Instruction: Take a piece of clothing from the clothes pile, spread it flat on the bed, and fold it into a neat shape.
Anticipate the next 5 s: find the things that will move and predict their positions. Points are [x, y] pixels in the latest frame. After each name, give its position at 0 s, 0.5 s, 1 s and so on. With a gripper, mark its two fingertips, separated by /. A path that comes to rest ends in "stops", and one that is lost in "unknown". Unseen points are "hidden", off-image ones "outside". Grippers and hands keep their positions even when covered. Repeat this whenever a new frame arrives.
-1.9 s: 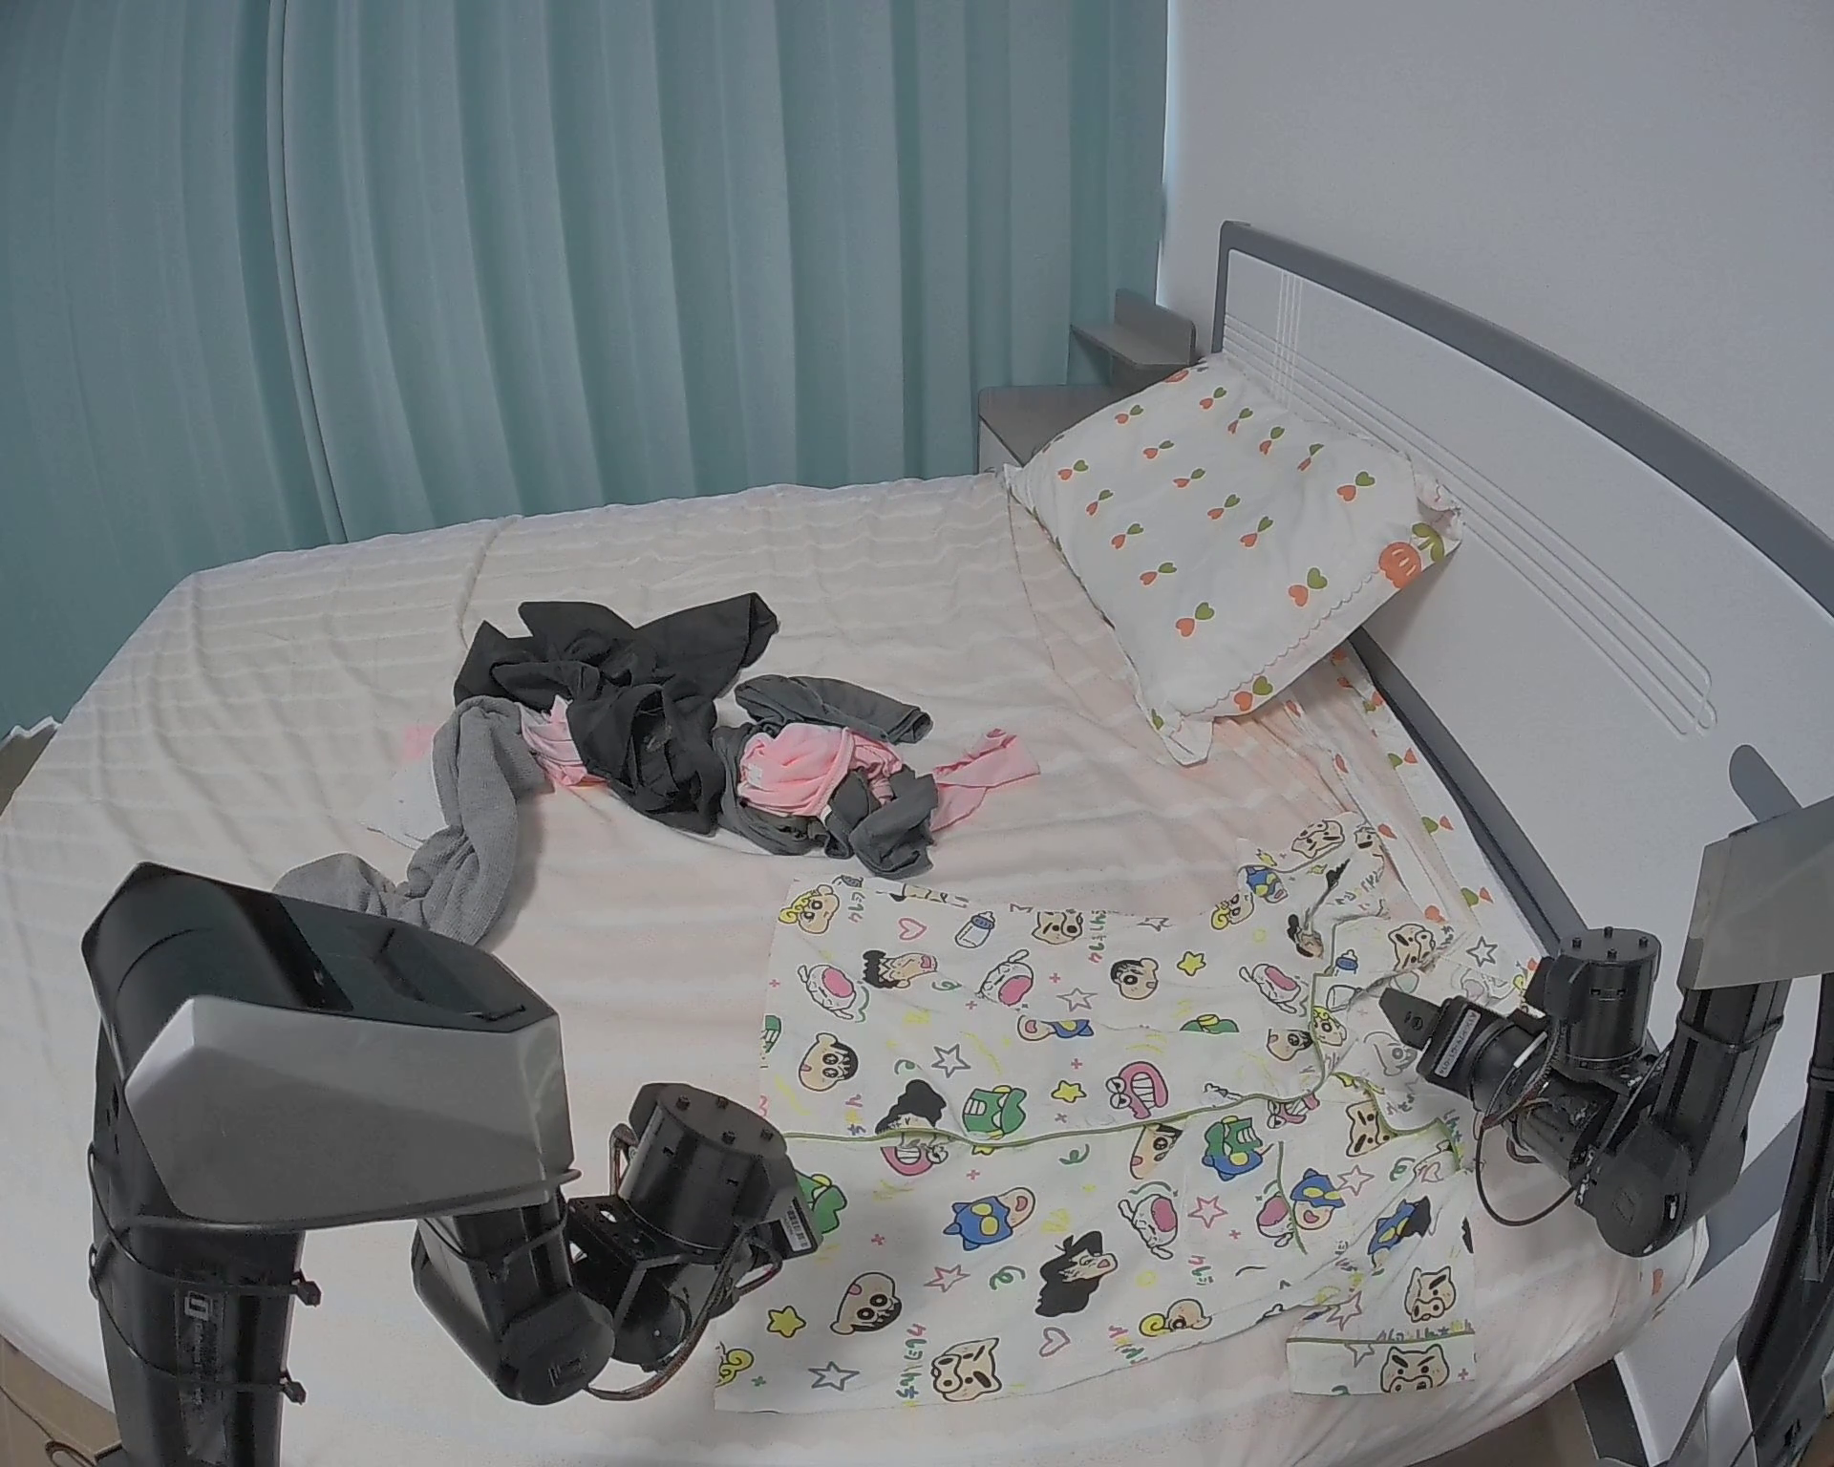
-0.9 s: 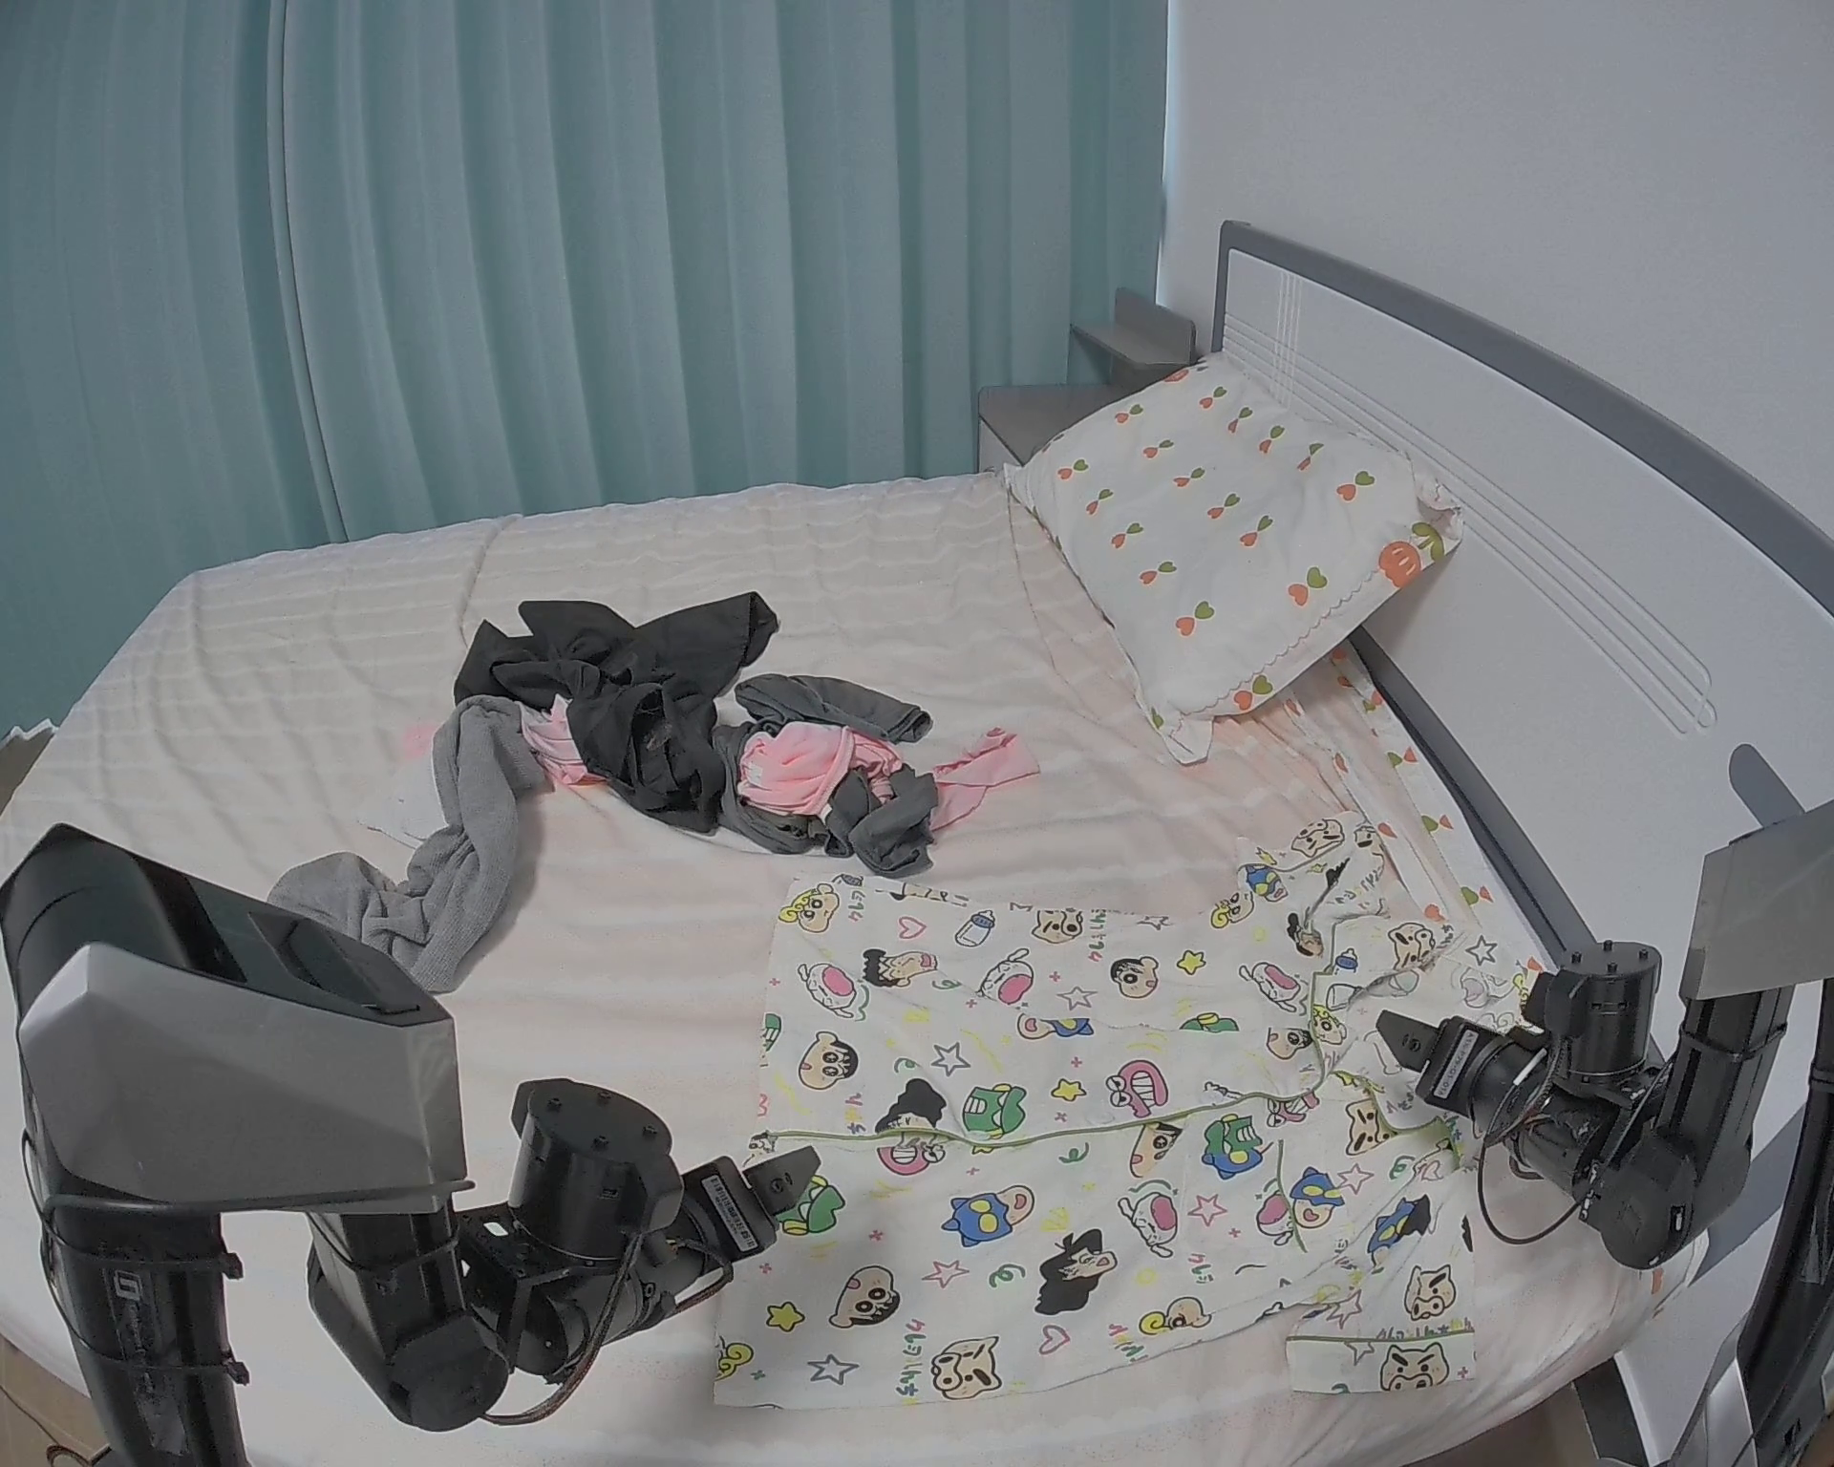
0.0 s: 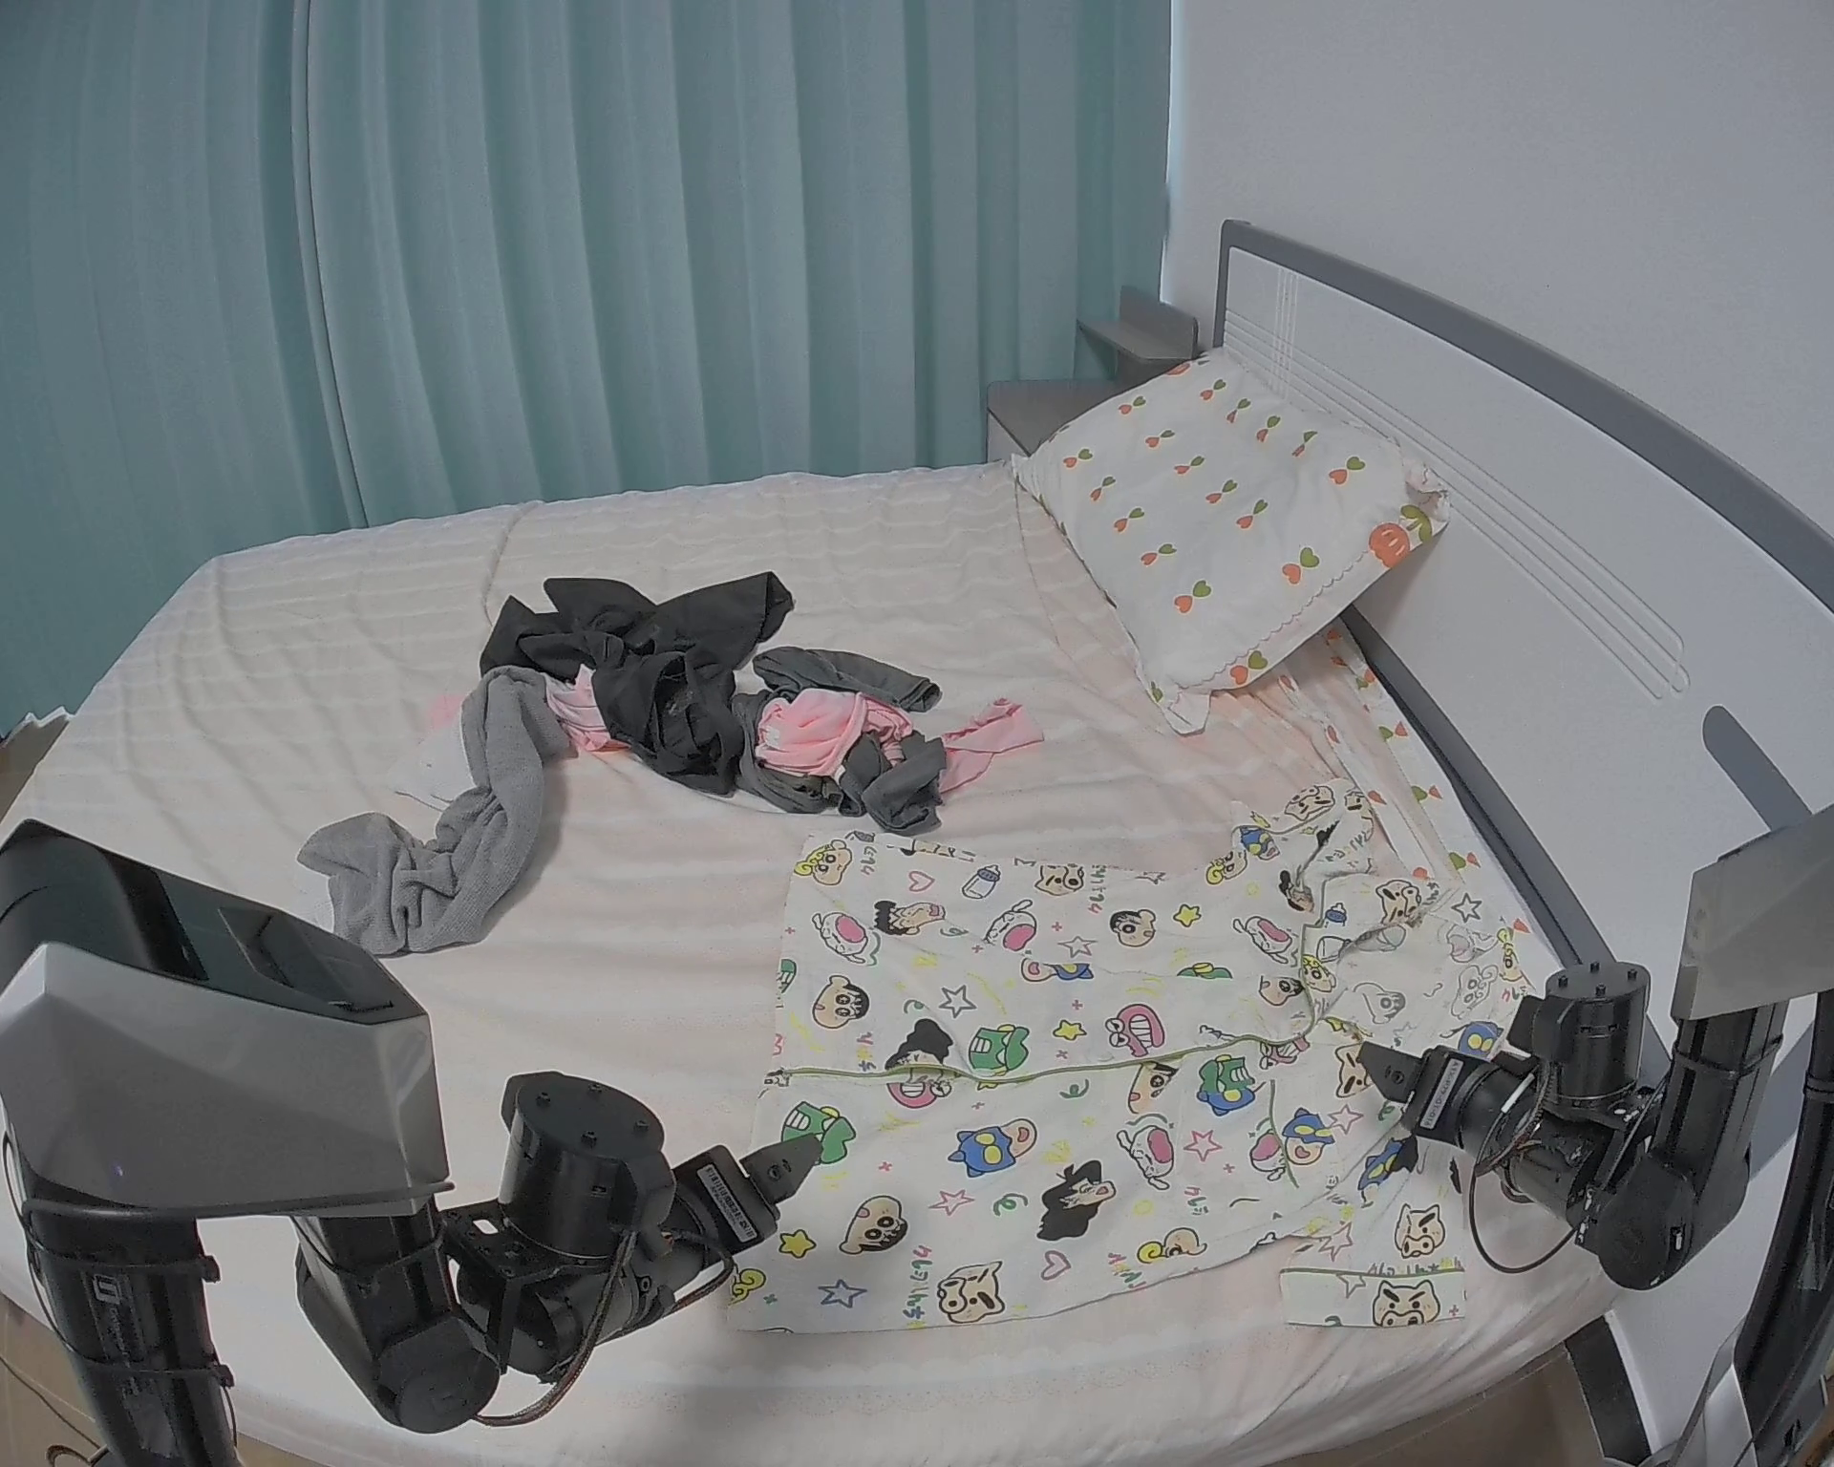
white cartoon-print pajama shirt: [1115, 1063] [1081, 1072] [1047, 1081] [1039, 1064] [1038, 1040] [1037, 1026] [1040, 1029] [1046, 1034] stops
robot's left gripper: [688, 1206]/[806, 1146] [691, 1213]/[812, 1155] [689, 1222]/[812, 1168] [690, 1240]/[816, 1190] [683, 1236]/[807, 1185] [679, 1234]/[802, 1182] [664, 1240]/[786, 1188] [634, 1266]/[759, 1218] [597, 1279]/[724, 1237] [590, 1264]/[713, 1221] [613, 1263]/[743, 1242]
robot's right gripper: [1366, 1053]/[1469, 1081] [1351, 1146]/[1459, 1151] [1323, 1225]/[1432, 1220] [1310, 1253]/[1419, 1246] [1283, 1216]/[1388, 1218] [1268, 1224]/[1369, 1223] [1334, 1248]/[1338, 1248] [1390, 1254]/[1395, 1253] [1414, 1276]/[1419, 1274] stops

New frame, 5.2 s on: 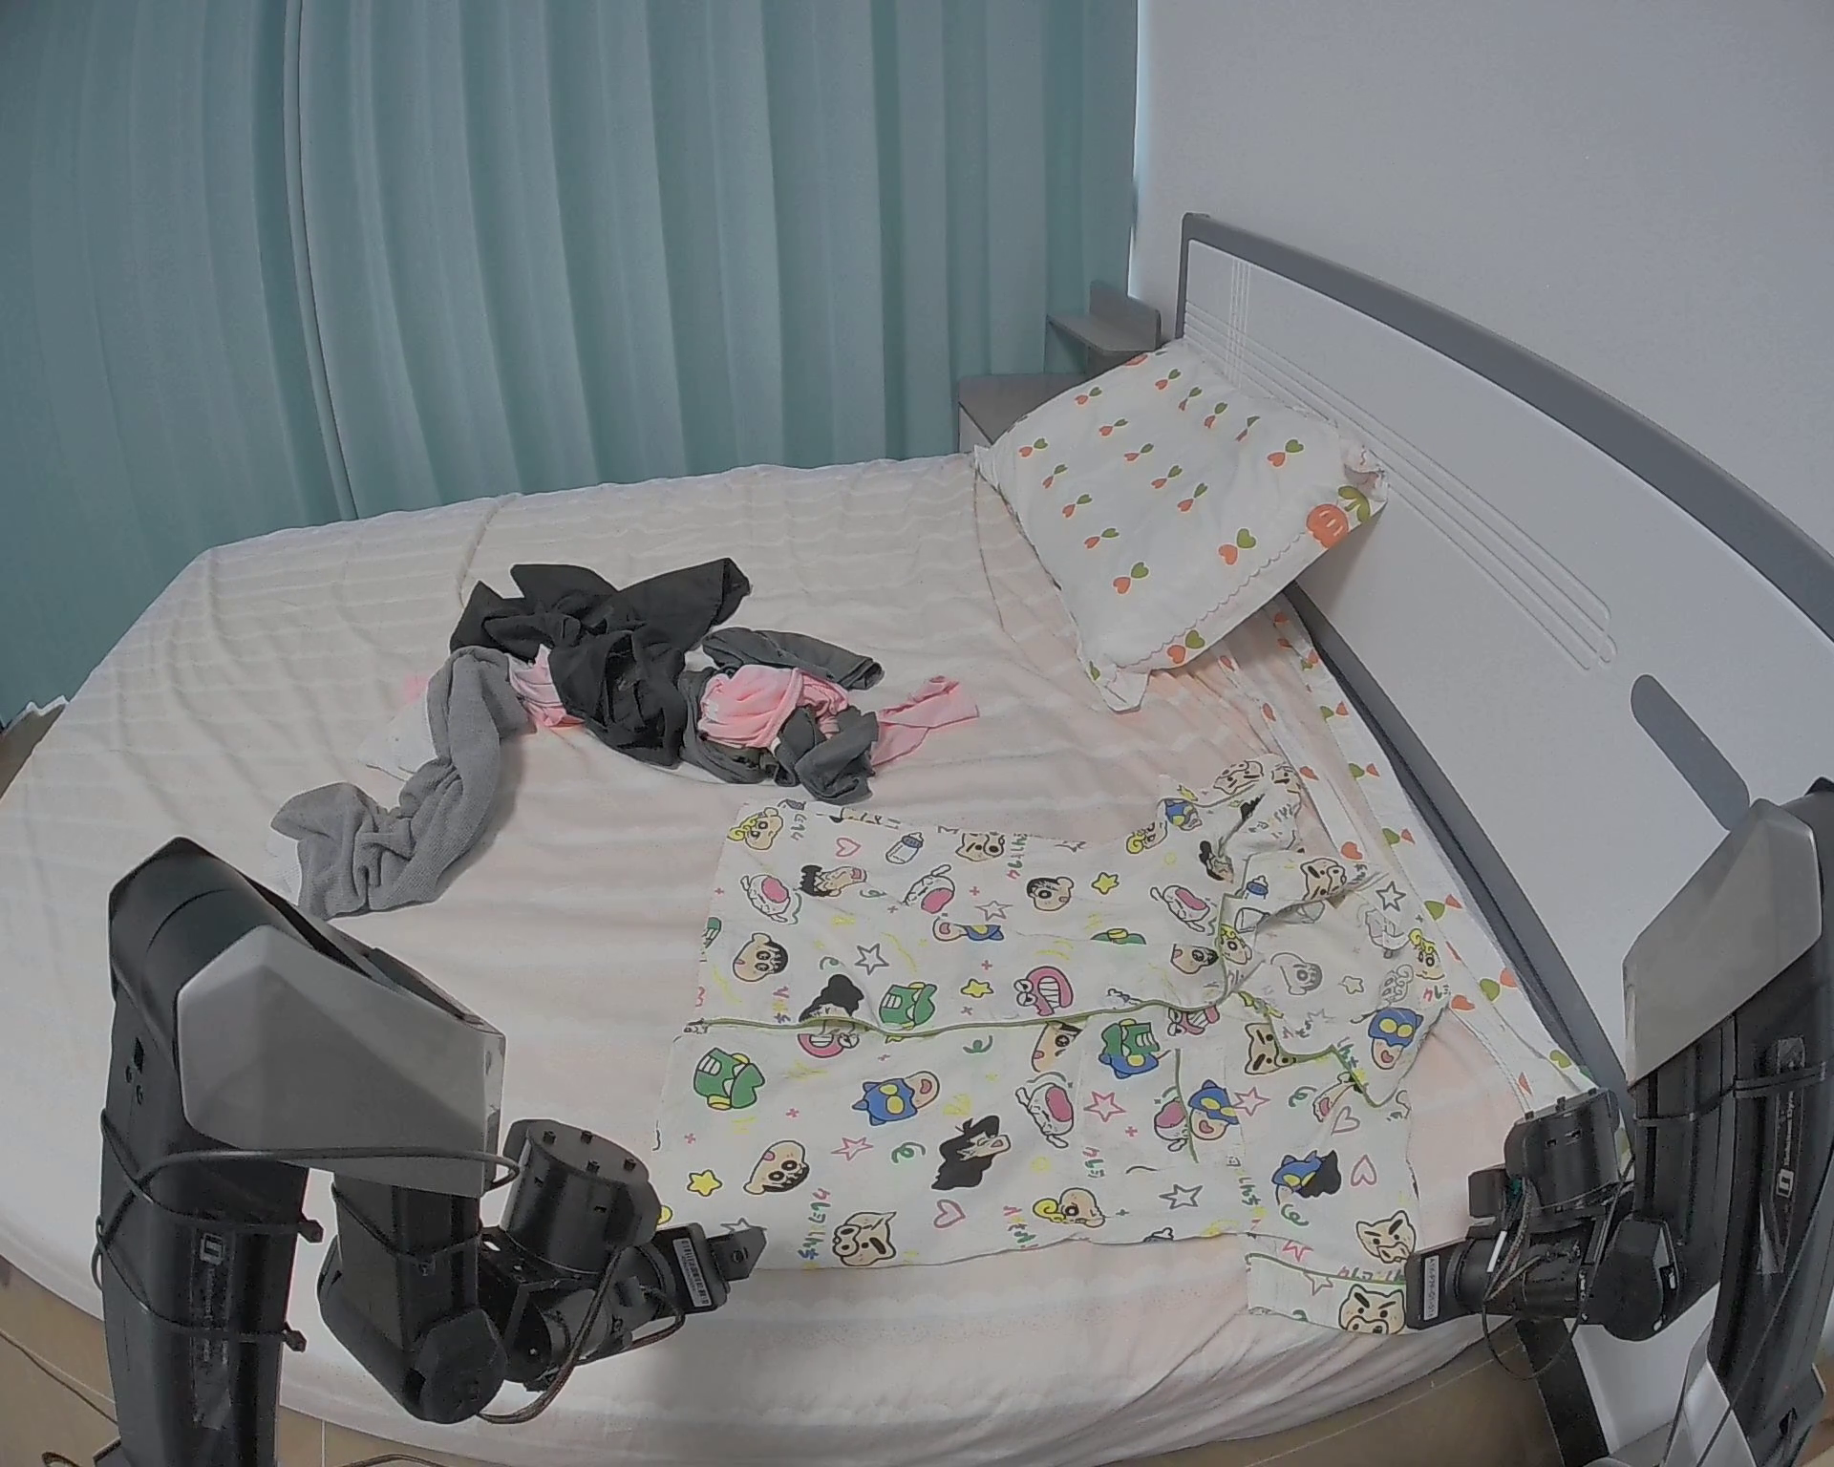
robot's left gripper: [624, 1253]/[753, 1233] [635, 1243]/[765, 1226] [633, 1242]/[766, 1233] [651, 1236]/[766, 1228] [681, 1250]/[688, 1250] [682, 1271]/[690, 1271] [674, 1310]/[681, 1311] [677, 1311]/[684, 1311] [686, 1298]/[693, 1298] [685, 1299]/[692, 1299] [673, 1312]/[680, 1312]
robot's right gripper: [1411, 1270]/[1417, 1268] [1412, 1269]/[1417, 1267] [1409, 1269]/[1414, 1267] [1409, 1268]/[1414, 1266] [1412, 1270]/[1417, 1268] [1435, 1306]/[1440, 1304] [1453, 1326]/[1458, 1324] [1390, 1296]/[1465, 1267] [1327, 1299]/[1426, 1260] [1361, 1292]/[1369, 1289] [1399, 1324]/[1404, 1322]

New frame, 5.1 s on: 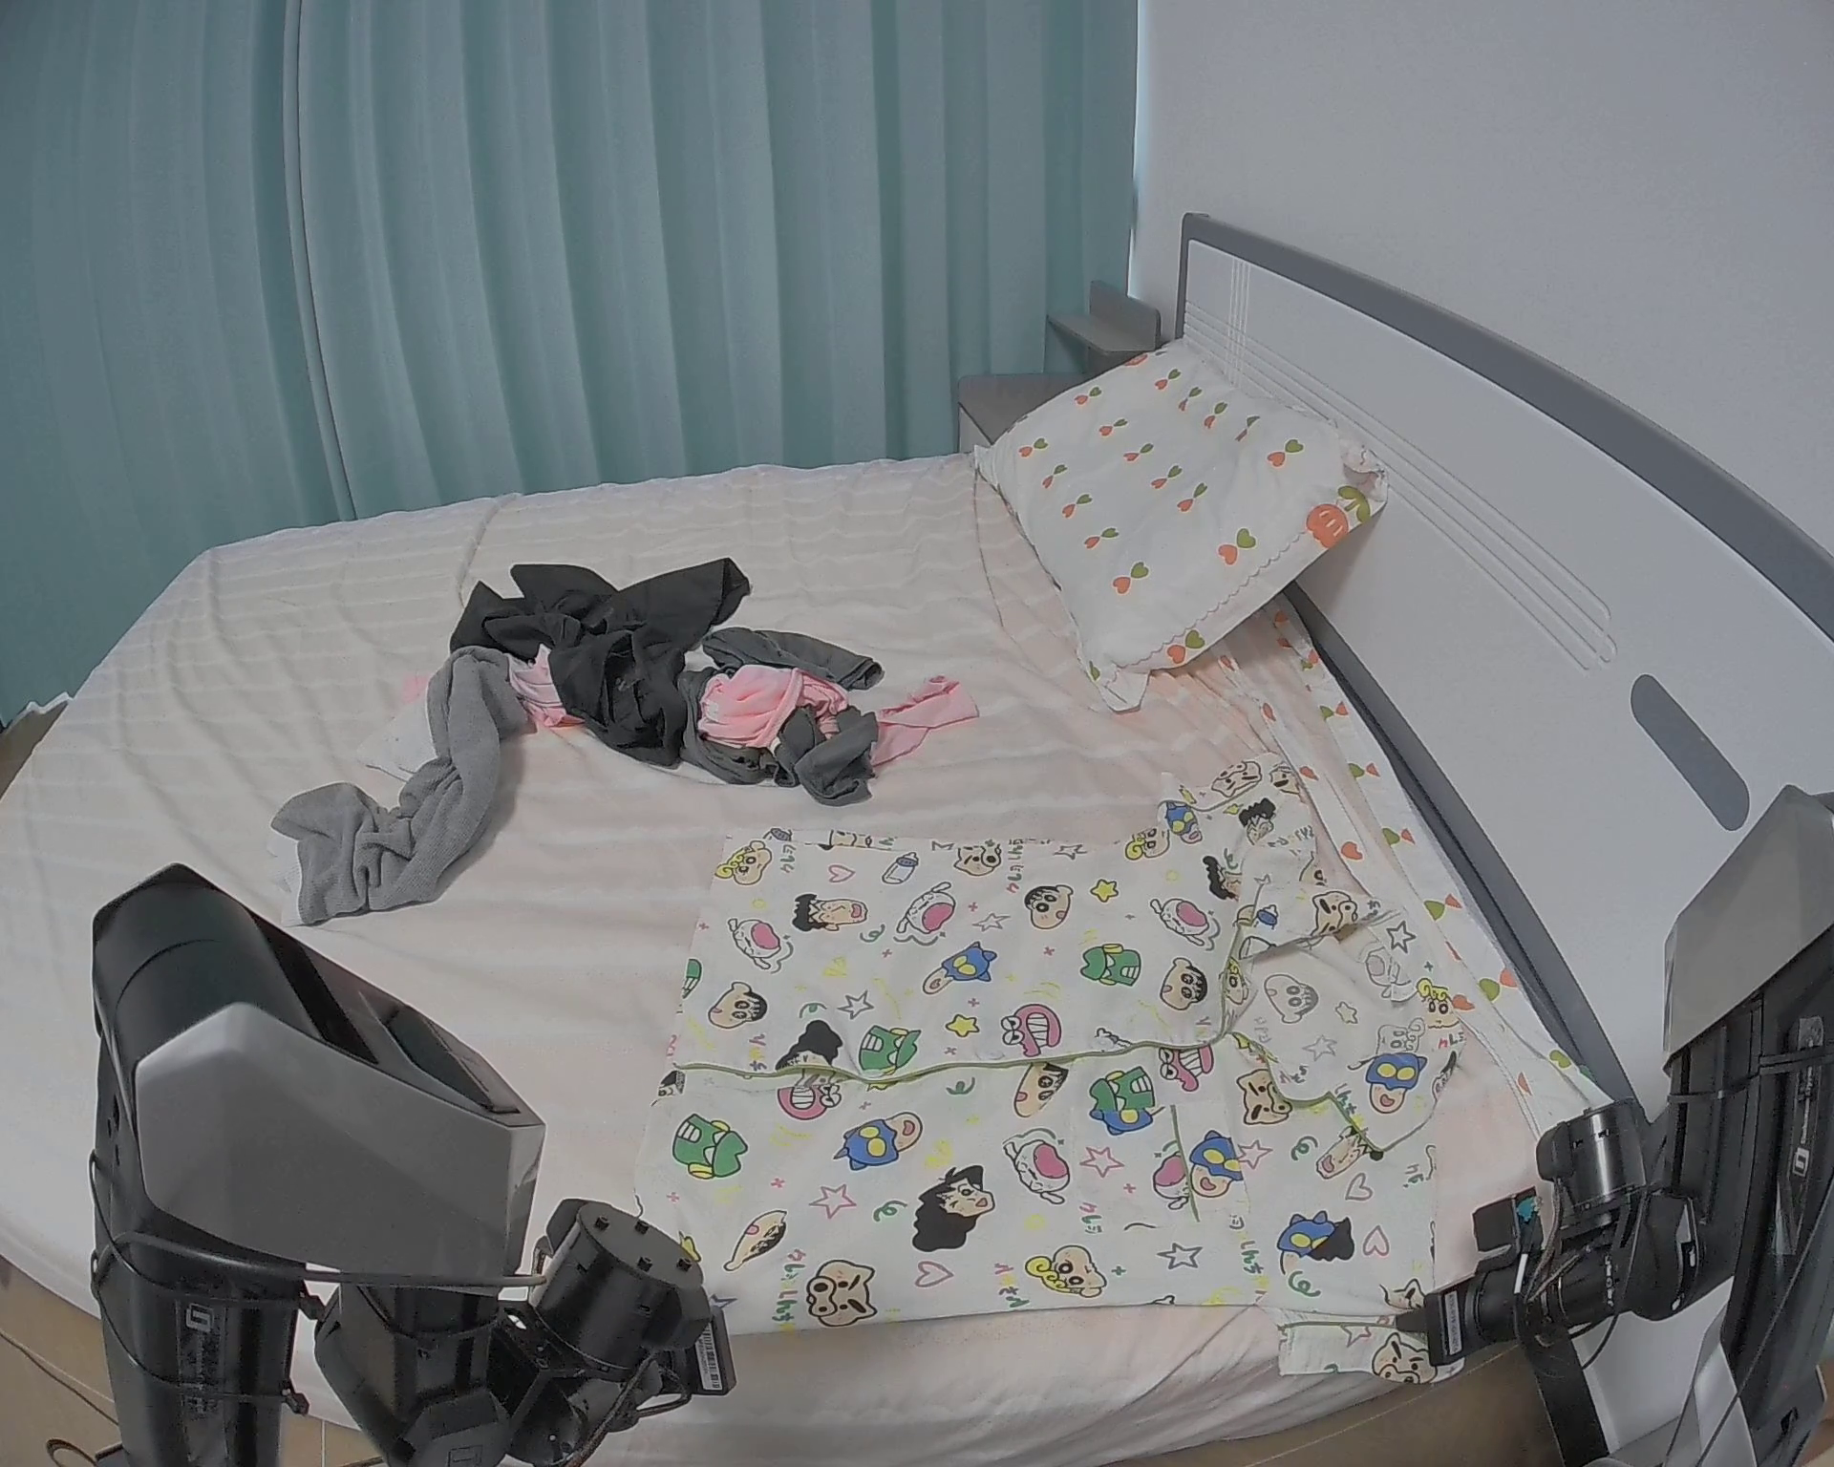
white cartoon-print pajama shirt: [1055, 1074] [1055, 1083] [1055, 1070] [1055, 1036] [1054, 1016] [1052, 1027] [1052, 1044] [1055, 1048] [1060, 1043] [1066, 1031] [1066, 1029]
robot's left gripper: [671, 1316]/[678, 1316] [674, 1352]/[681, 1353] [675, 1289]/[682, 1289] [673, 1187]/[680, 1186] [662, 1152]/[669, 1151] [657, 1207]/[664, 1206] [660, 1261]/[667, 1261] [680, 1296]/[687, 1297] [682, 1238]/[689, 1238] [708, 1178]/[715, 1177] [727, 1129]/[734, 1127]
robot's right gripper: [1406, 1323]/[1410, 1321] [1414, 1330]/[1418, 1328] [1412, 1268]/[1416, 1266] [1441, 1144]/[1444, 1143] [1470, 1104]/[1474, 1103] [1485, 1121]/[1489, 1119] [1500, 1145]/[1504, 1143] [1512, 1157]/[1516, 1155] [1509, 1102]/[1512, 1101] [1486, 1055]/[1489, 1054] [1459, 1029]/[1462, 1028]

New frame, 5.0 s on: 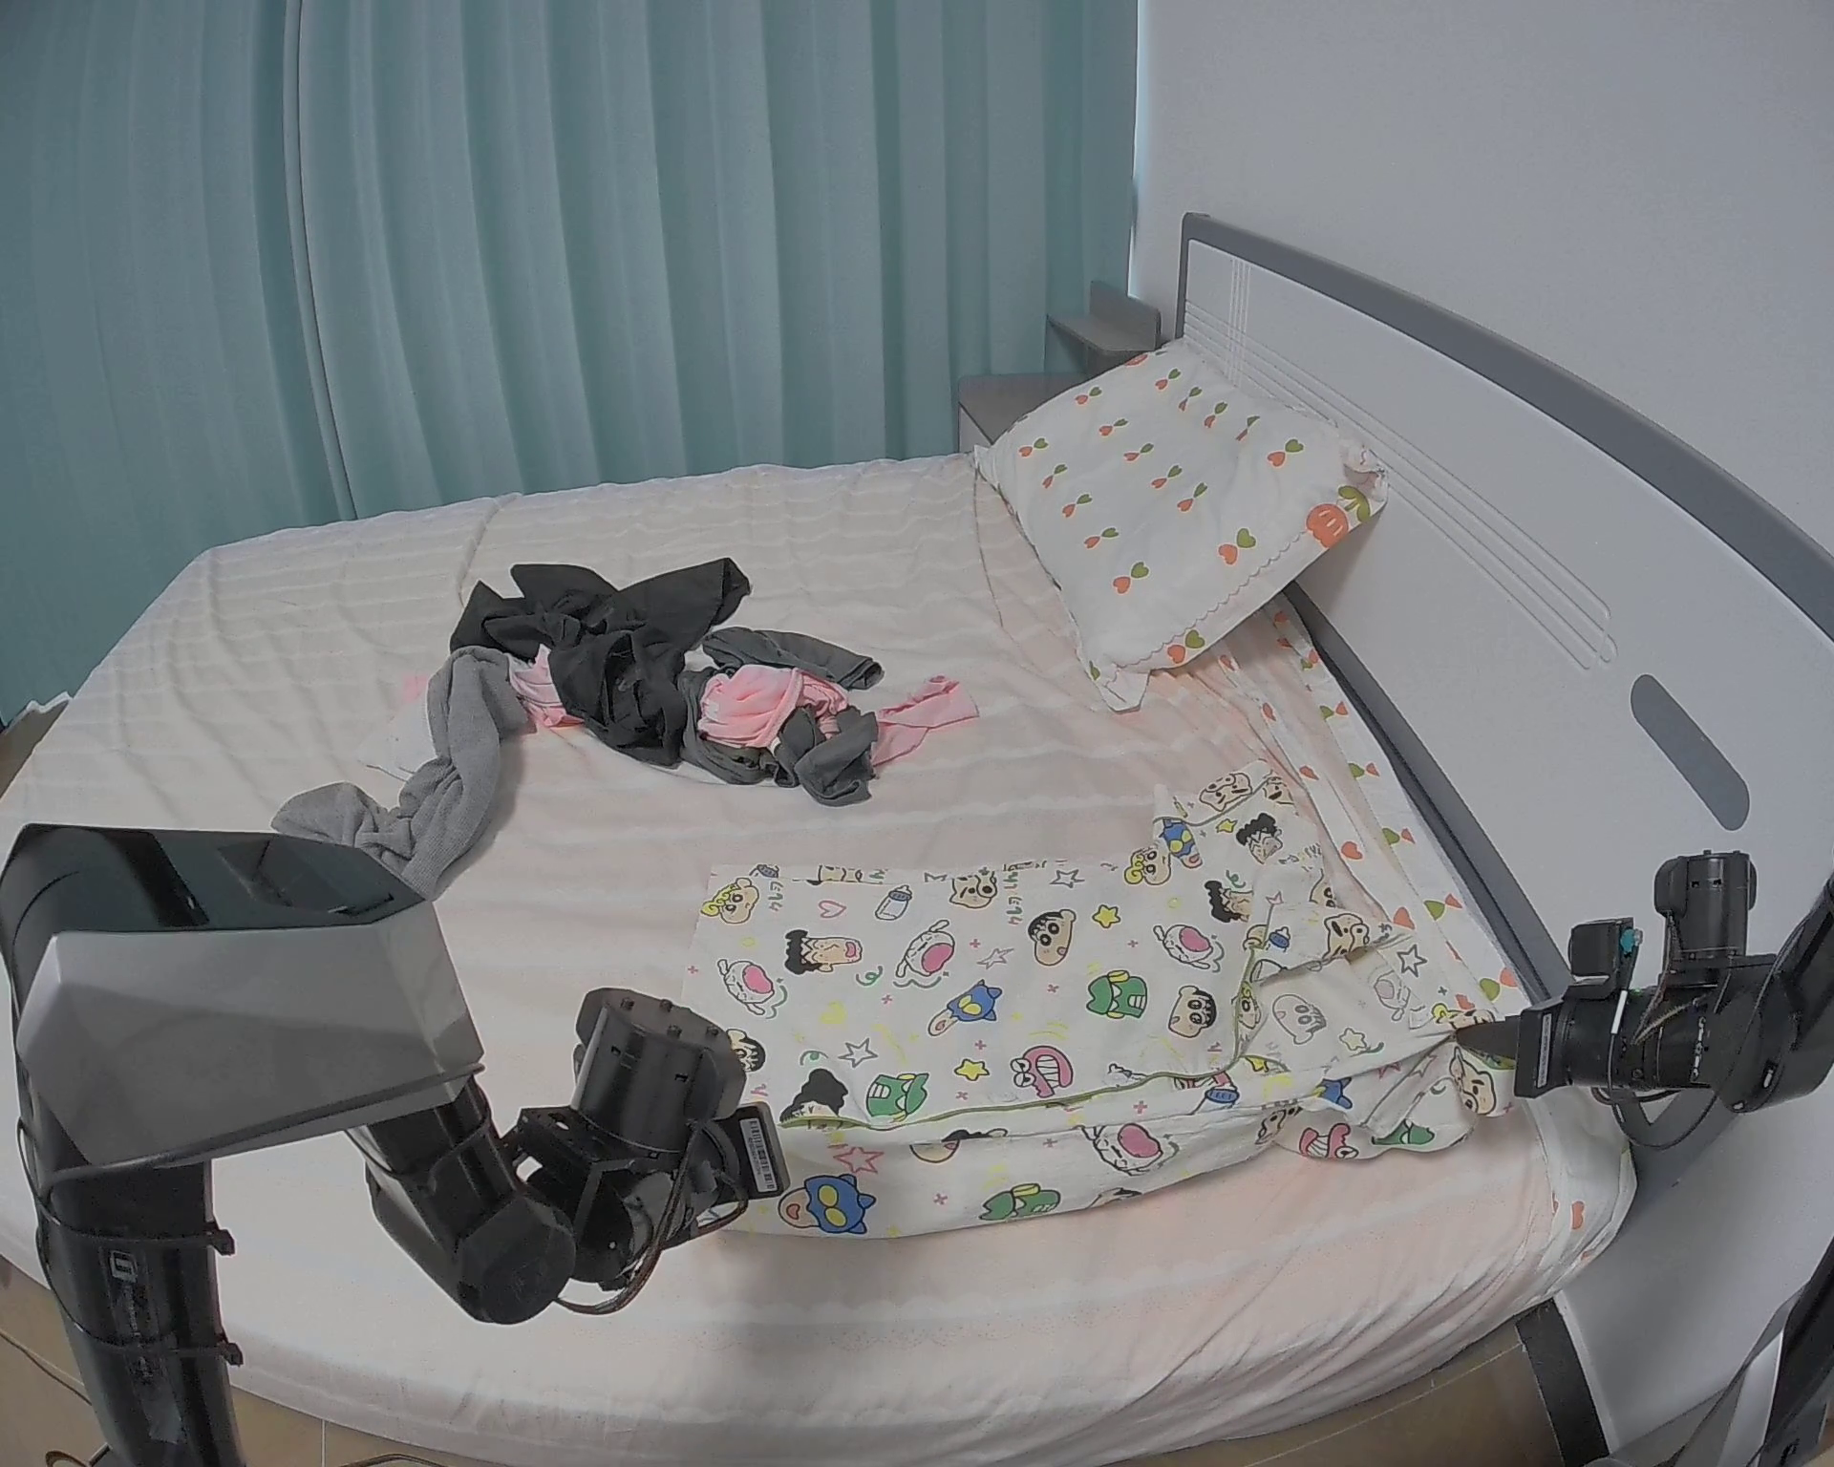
robot's left gripper: [727, 1129]/[734, 1127] [761, 1103]/[767, 1101] [711, 1100]/[835, 1065] [644, 1070]/[759, 1012] [671, 1107]/[786, 1050] [668, 1096]/[790, 1064] [711, 1068]/[831, 1049] [722, 1098]/[824, 1089] [744, 1099]/[750, 1099] [710, 1092]/[715, 1091] [684, 1084]/[704, 1081]
robot's right gripper: [1459, 1029]/[1462, 1028] [1433, 1008]/[1437, 1007] [1418, 997]/[1422, 997] [1417, 989]/[1420, 989] [1425, 1033]/[1429, 1032] [1415, 1046]/[1419, 1046] stops

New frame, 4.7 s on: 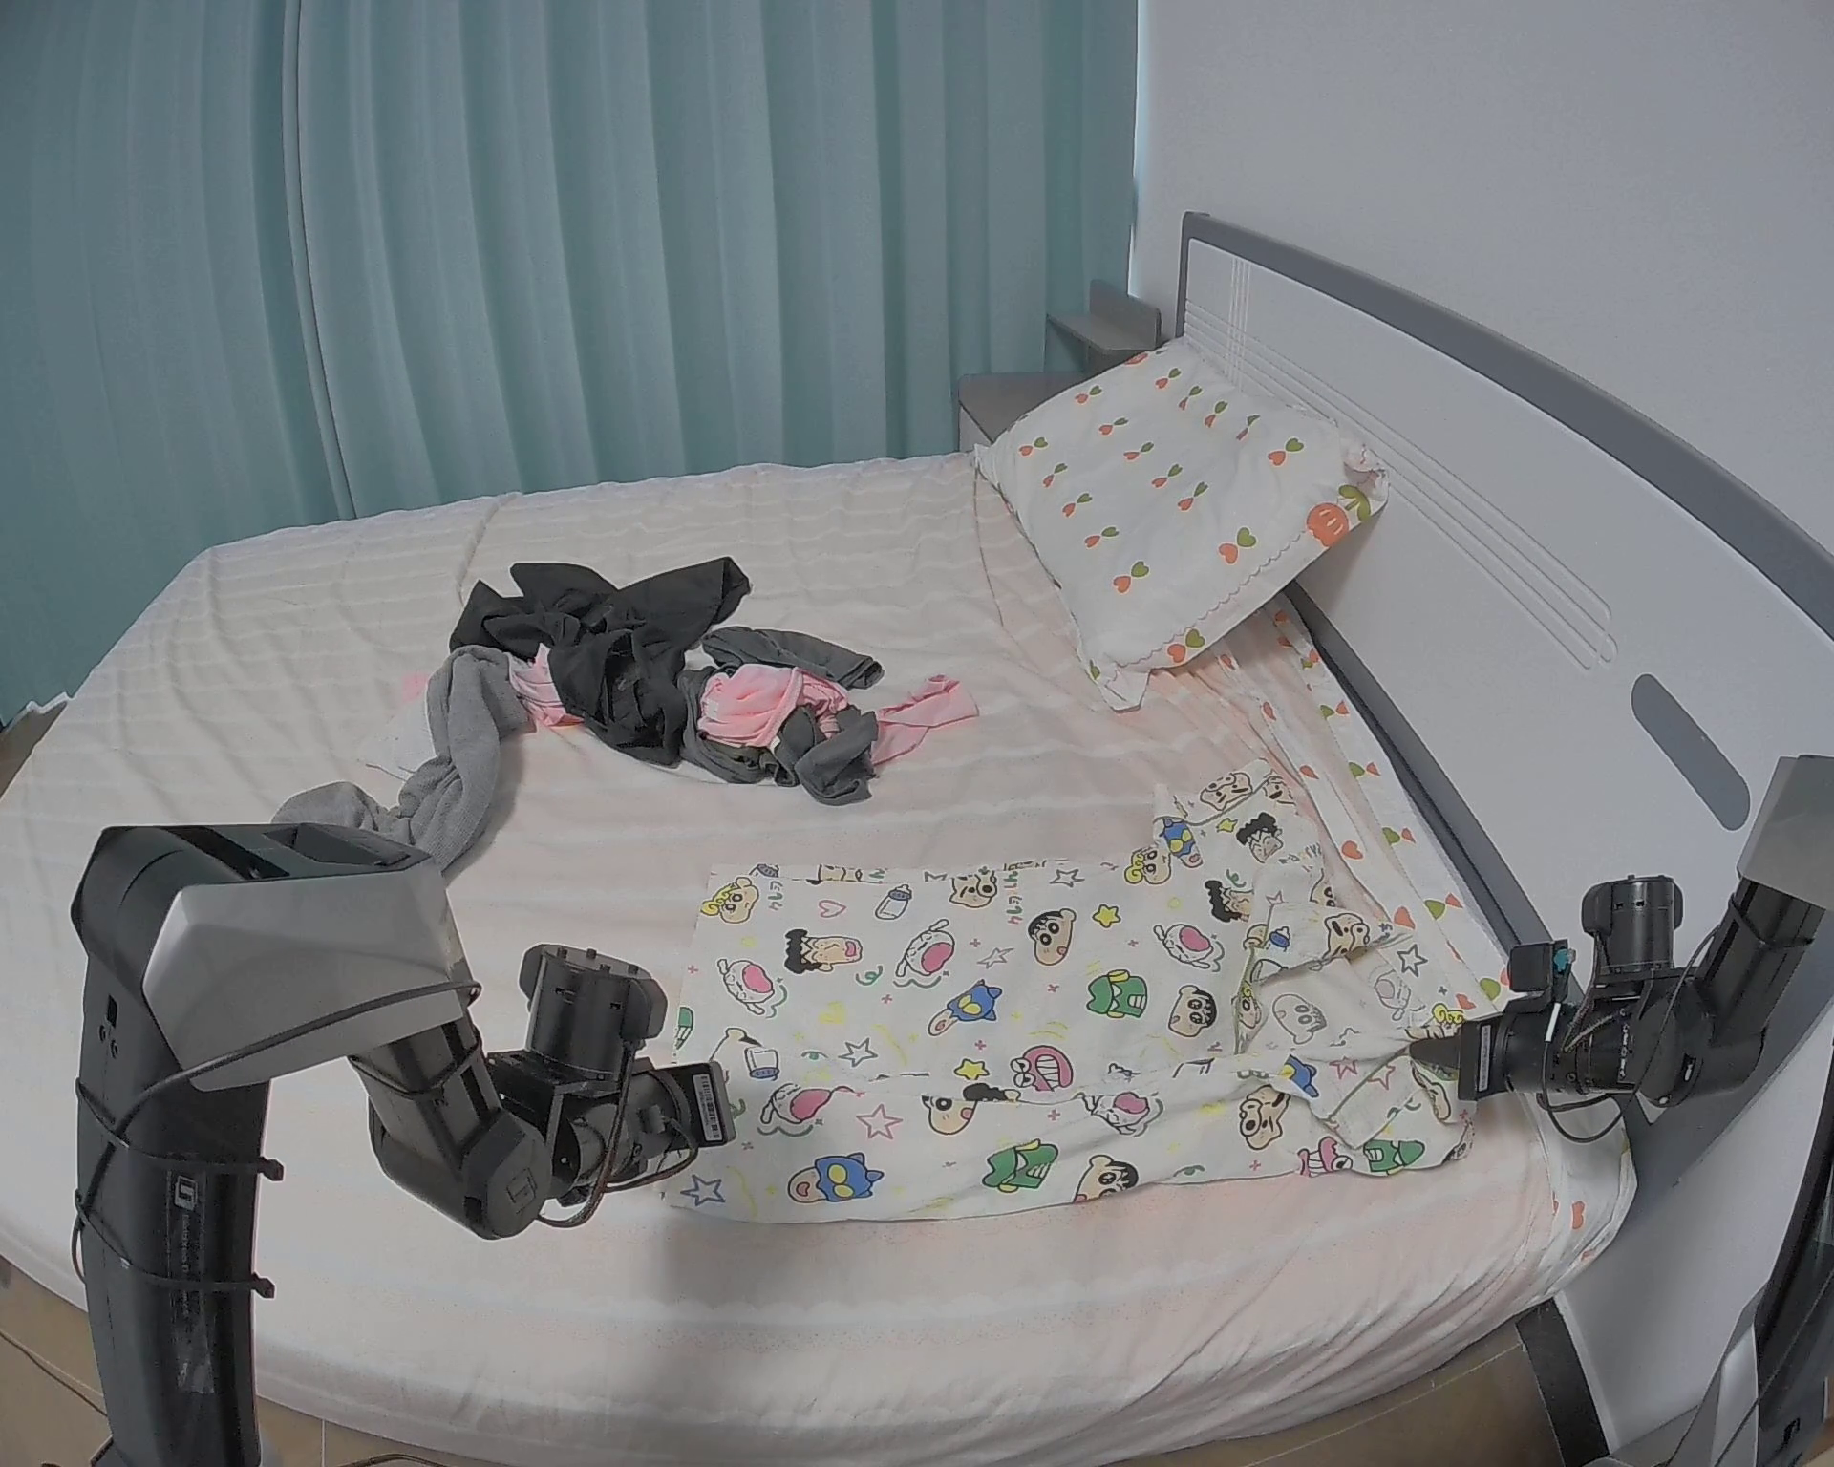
robot's left gripper: [690, 1091]/[695, 1090] [659, 1068]/[766, 1046] [710, 1078]/[823, 1053] [751, 1081]/[758, 1080] [710, 1084]/[716, 1083] [695, 1088]/[701, 1087] [692, 1082]/[698, 1081] [617, 1096]/[728, 1064] [584, 1102]/[670, 1029] [580, 1098]/[653, 1021] [577, 1125]/[652, 1049]
robot's right gripper: [1415, 1048]/[1419, 1047] [1414, 1051]/[1417, 1050] [1414, 1052]/[1417, 1052] [1415, 1055]/[1418, 1054] [1417, 1038]/[1421, 1037] [1414, 995]/[1417, 994] [1399, 993]/[1403, 993] [1378, 973]/[1458, 977] [1370, 982]/[1445, 1020] [1326, 1048]/[1406, 1080] [1326, 1071]/[1410, 1100]

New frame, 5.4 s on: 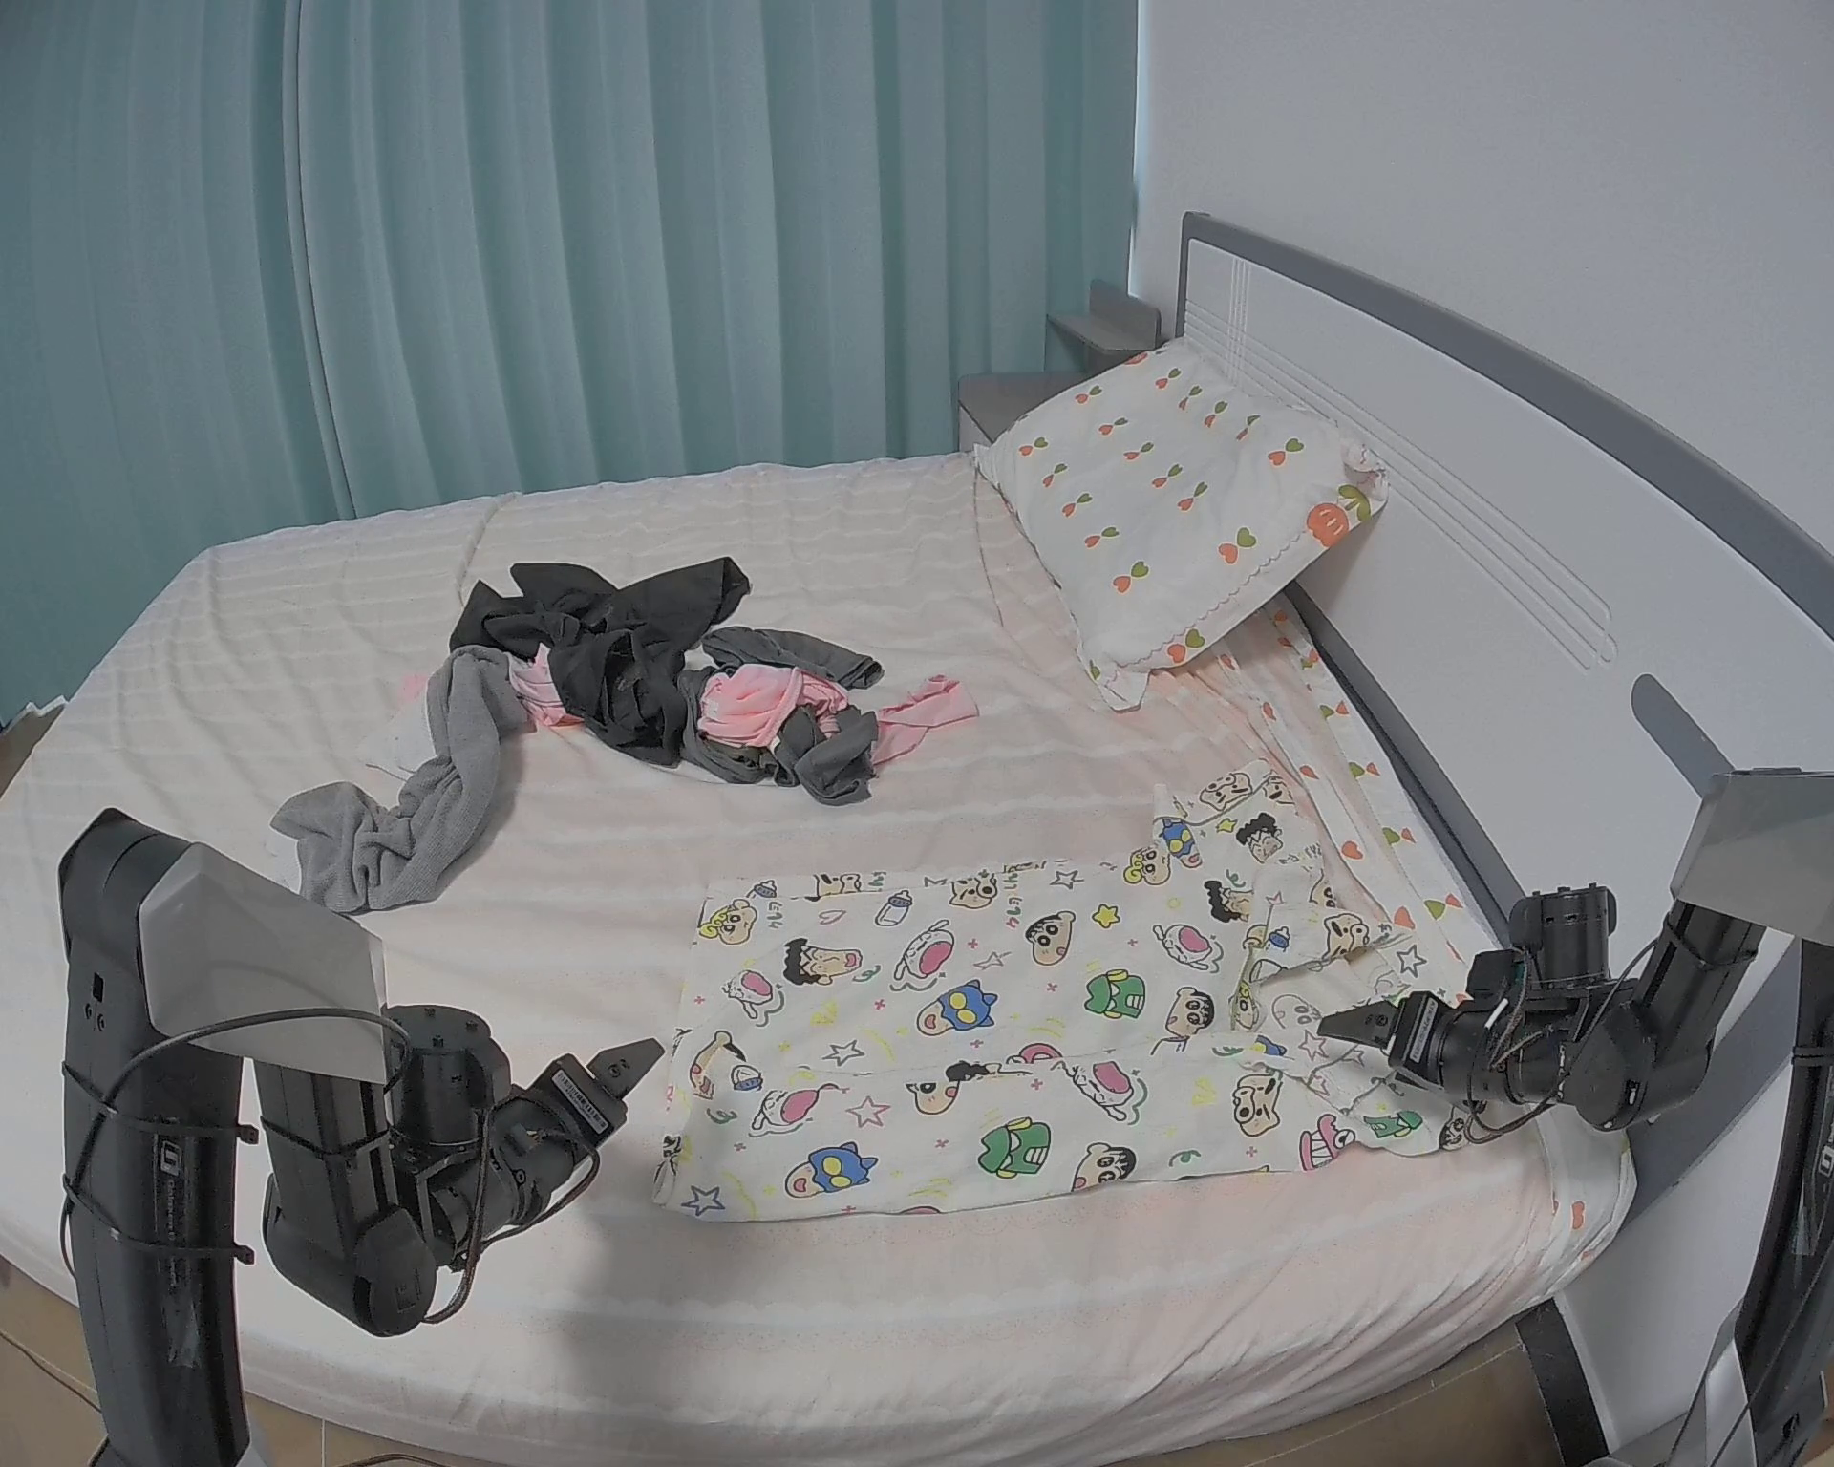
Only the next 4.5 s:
robot's right gripper: [1324, 1026]/[1398, 1071] [1324, 1037]/[1405, 1077] [1362, 1047]/[1370, 1051] [1377, 1033]/[1381, 1035] [1390, 1010]/[1394, 1012] [1392, 999]/[1396, 1000] [1399, 997]/[1404, 999] [1393, 1017]/[1398, 1018] [1362, 1048]/[1440, 1073] [1345, 1009]/[1450, 1047]

